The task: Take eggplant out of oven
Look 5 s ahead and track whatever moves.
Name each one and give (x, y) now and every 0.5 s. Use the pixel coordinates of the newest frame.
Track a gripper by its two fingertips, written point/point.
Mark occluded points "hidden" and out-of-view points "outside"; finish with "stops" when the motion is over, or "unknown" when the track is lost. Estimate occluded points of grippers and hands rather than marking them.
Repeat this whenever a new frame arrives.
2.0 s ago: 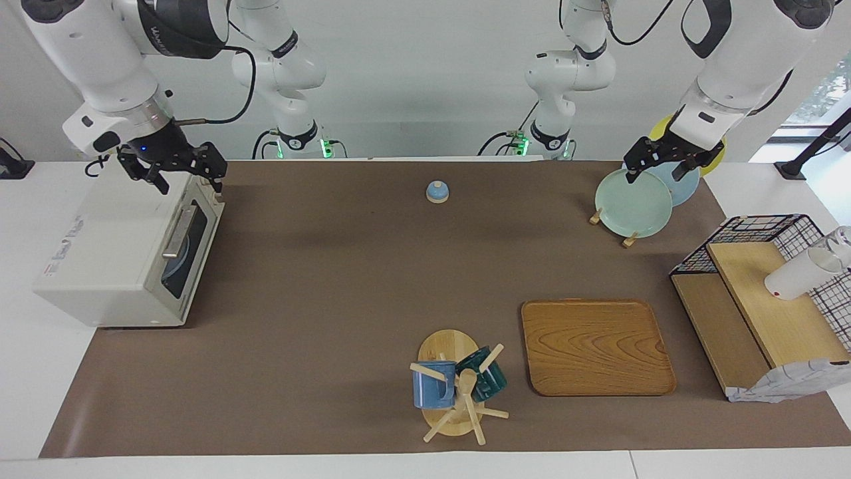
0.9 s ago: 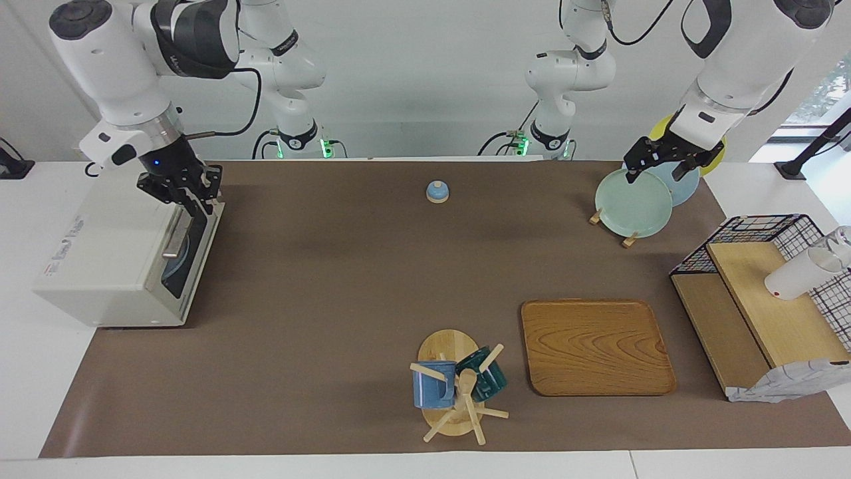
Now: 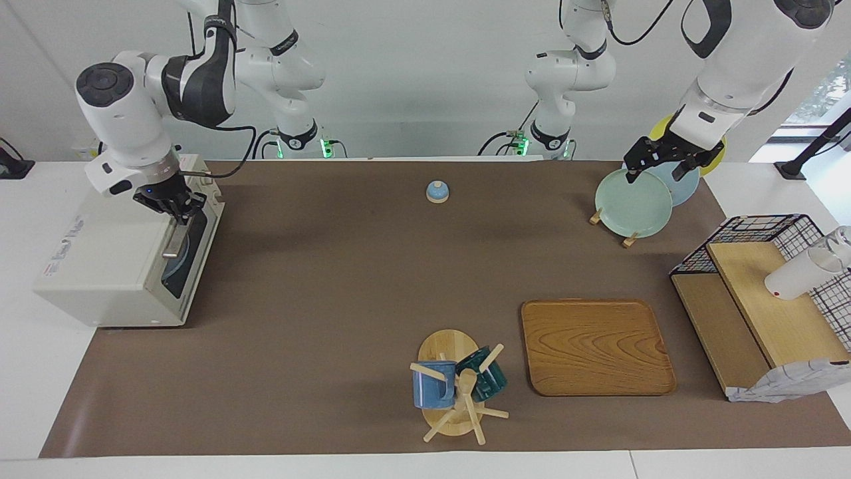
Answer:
toaster oven door: (190, 251) (192, 252) (202, 256) (220, 261) (230, 269) stops
light blue plate: (164, 254) (164, 254) (165, 254) (175, 254) (187, 257) (191, 258) (190, 258) (195, 256) (291, 247) (385, 250) (411, 257)
dark eggplant: hidden hidden (152, 263) (162, 263) (178, 262) (184, 262) (185, 262) (196, 253) (282, 249) (373, 252) (403, 258)
robot's right gripper: (182, 221)/(183, 221) (185, 224)/(186, 224) (224, 235)/(225, 235) (263, 263)/(263, 263) (272, 270)/(272, 270) (236, 246)/(254, 248) (222, 254)/(239, 255) (232, 252)/(233, 252) (321, 239)/(322, 239) (436, 246)/(437, 246) (452, 264)/(459, 264)

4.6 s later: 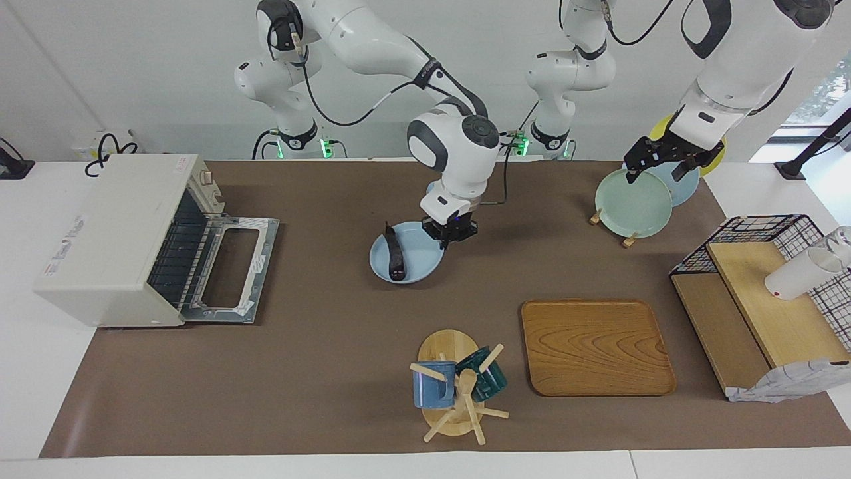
toaster oven door: (230, 269) (230, 269) (230, 269) (230, 269) (230, 269) (219, 264) (195, 253) stops
light blue plate: (407, 253) (412, 259) (417, 265) stops
dark eggplant: (395, 254) (406, 259) (418, 265) (427, 269) (427, 269) (427, 269) (427, 269) (451, 276) (531, 295) (597, 317) (611, 343)
robot's left gripper: (634, 179)/(677, 176) (634, 179)/(677, 176) (627, 179)/(671, 177) (535, 193)/(576, 190) (451, 243)/(487, 236) (413, 269)/(445, 262) (411, 272)/(433, 267) (420, 271)/(429, 269) (512, 288)/(521, 285) (589, 308)/(599, 307) (601, 335)/(611, 334)
robot's right gripper: (450, 253)/(450, 253) (446, 260)/(460, 261) (343, 254)/(344, 254) (292, 258)/(293, 258) (273, 261)/(273, 261) (262, 253)/(262, 253) (204, 227)/(204, 227) (180, 194)/(181, 194) (179, 176)/(190, 175) (171, 185)/(217, 184) (165, 176)/(213, 176)

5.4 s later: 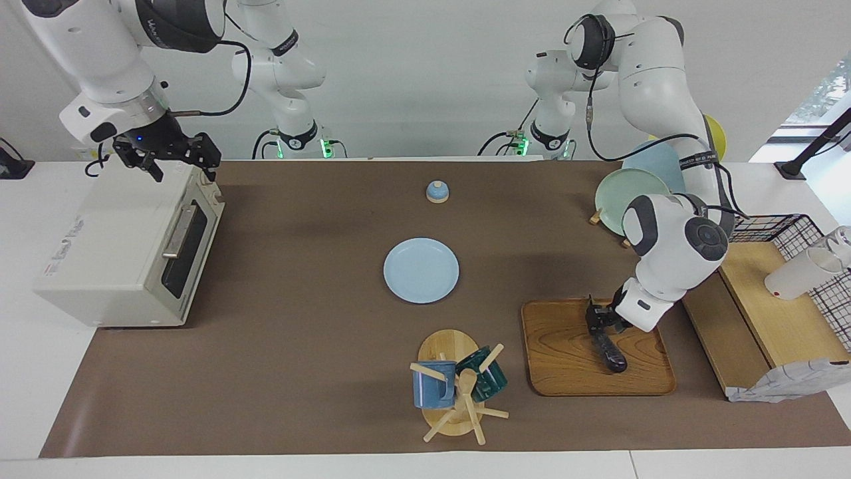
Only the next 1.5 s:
robot's left gripper: (597, 333)/(620, 332) (628, 281)/(667, 278) (652, 186)/(694, 183) (632, 182)/(672, 179)

